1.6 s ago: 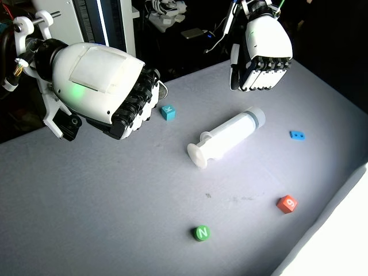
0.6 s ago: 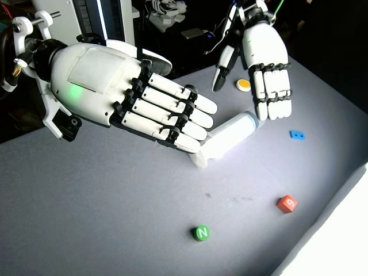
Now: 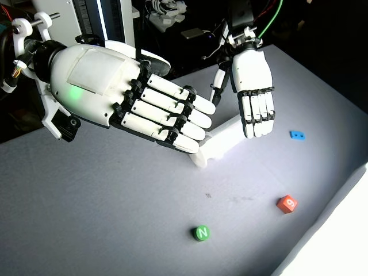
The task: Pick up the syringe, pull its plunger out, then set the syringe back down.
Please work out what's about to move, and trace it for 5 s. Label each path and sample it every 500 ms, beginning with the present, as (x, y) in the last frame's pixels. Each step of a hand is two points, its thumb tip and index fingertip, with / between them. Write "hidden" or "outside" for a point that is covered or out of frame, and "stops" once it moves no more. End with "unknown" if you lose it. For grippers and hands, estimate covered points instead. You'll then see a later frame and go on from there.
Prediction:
large white plastic syringe: (227, 136) (227, 136) (227, 136) (226, 135) (226, 133) (222, 131) (218, 126) (224, 117) (227, 109) (230, 107) (231, 108)
left robot hand: (170, 67)/(215, 110) (170, 67)/(214, 112) (170, 66)/(214, 113) (170, 67)/(214, 113) (170, 67)/(213, 114) (171, 64)/(215, 115) (174, 69)/(221, 121) (176, 92)/(223, 132) (185, 105)/(229, 139) (197, 112)/(241, 146) (201, 116)/(241, 150)
right robot hand: (212, 108)/(250, 138) (210, 114)/(245, 146) (209, 122)/(241, 154) (212, 126)/(238, 153) (211, 124)/(233, 147) (207, 121)/(228, 145) (206, 116)/(226, 142) (209, 110)/(234, 139) (210, 102)/(237, 133) (212, 101)/(241, 131) (215, 101)/(244, 131)

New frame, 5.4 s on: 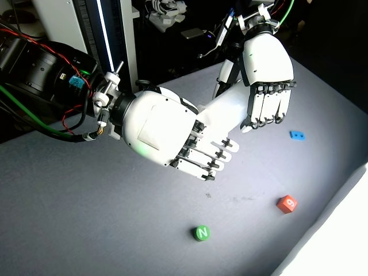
large white plastic syringe: (231, 107) (232, 106) (232, 105) (232, 105) (227, 104) (218, 105) (206, 108) (199, 111) (193, 113) (193, 113) (195, 116)
left robot hand: (199, 116)/(239, 149) (200, 116)/(238, 151) (200, 114)/(228, 144) (200, 113)/(220, 142) (193, 113)/(213, 142) (182, 111)/(201, 142) (166, 111)/(184, 144) (156, 114)/(173, 148) (147, 115)/(162, 151) (145, 114)/(160, 151) (148, 104)/(165, 158)
right robot hand: (214, 101)/(243, 131) (217, 99)/(245, 131) (220, 98)/(245, 128) (219, 97)/(243, 128) (215, 95)/(239, 128) (213, 92)/(237, 127) (212, 90)/(234, 126) (213, 90)/(235, 126) (214, 90)/(236, 126) (215, 90)/(238, 126) (217, 91)/(241, 125)

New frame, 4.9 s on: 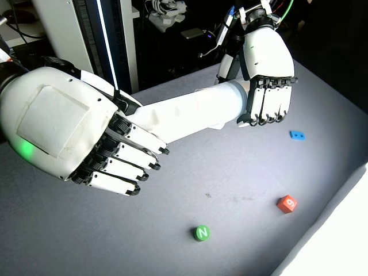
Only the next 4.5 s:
large white plastic syringe: (192, 113) (208, 126) (206, 127) (204, 131) (201, 134) (197, 137) (193, 140) (199, 145) stops
left robot hand: (143, 114)/(158, 151) (165, 67)/(193, 187) (162, 63)/(193, 185) (164, 62)/(195, 184) (165, 63)/(195, 183) (165, 67)/(195, 183) (166, 72)/(195, 183) (166, 74)/(195, 183) (165, 74)/(195, 183) (159, 78)/(200, 168)
right robot hand: (216, 90)/(239, 125) (223, 95)/(248, 125) (221, 97)/(246, 126) (219, 104)/(240, 131) (214, 110)/(233, 136) (206, 116)/(226, 140) (199, 121)/(218, 144) (187, 128)/(231, 162) (186, 125)/(234, 162) (191, 106)/(249, 151)

